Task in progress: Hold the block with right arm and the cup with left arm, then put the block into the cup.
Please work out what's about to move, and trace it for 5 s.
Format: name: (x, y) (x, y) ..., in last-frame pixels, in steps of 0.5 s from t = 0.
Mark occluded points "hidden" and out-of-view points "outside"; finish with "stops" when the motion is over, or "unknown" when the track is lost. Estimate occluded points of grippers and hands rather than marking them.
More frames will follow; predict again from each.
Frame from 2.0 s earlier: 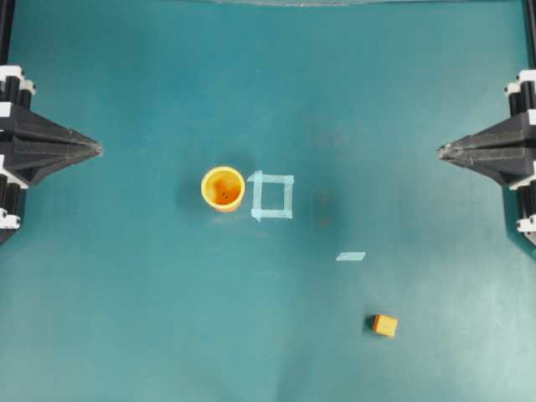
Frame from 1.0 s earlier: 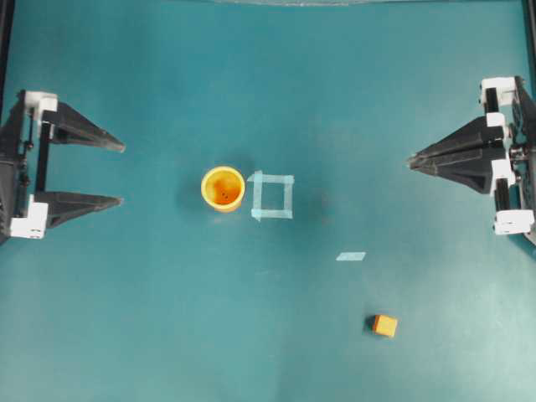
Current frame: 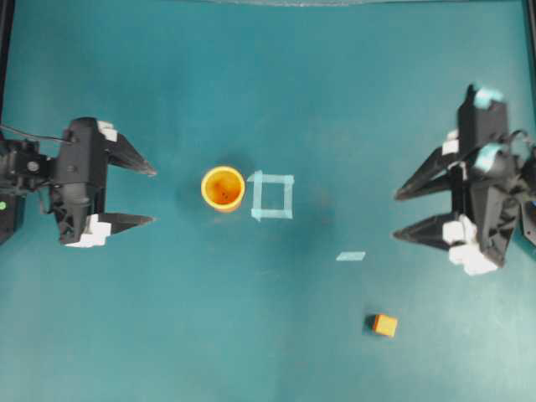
orange cup: (223, 188) (223, 188) (223, 188) (224, 187) (227, 192) (238, 195) (251, 197) (264, 199) (264, 199) (273, 198) (281, 193)
small orange block: (384, 326) (384, 326) (384, 326) (384, 326) (384, 326) (384, 325) (384, 323) (384, 322) (344, 262) (300, 198) (280, 170)
robot's left gripper: (143, 193) (168, 201) (190, 206) (217, 187) (225, 190) (235, 206) (254, 203) (257, 202) (257, 202) (263, 201) (279, 197)
robot's right gripper: (411, 214) (399, 274) (400, 310) (395, 316) (395, 316) (402, 316) (396, 325) (392, 325) (367, 293) (302, 182) (289, 175)

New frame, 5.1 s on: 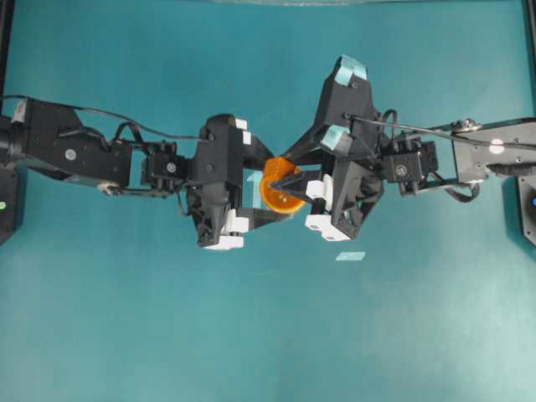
small orange block: (280, 170) (280, 171) (281, 188) stops

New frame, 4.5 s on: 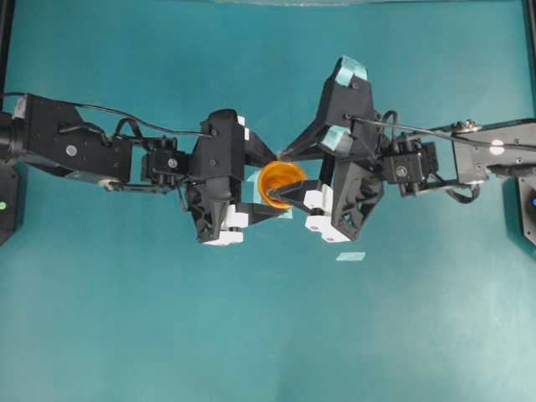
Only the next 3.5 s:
robot's right gripper: (289, 176) (289, 176) (292, 175) (288, 169) (288, 167) (301, 162) (297, 163) (291, 164)

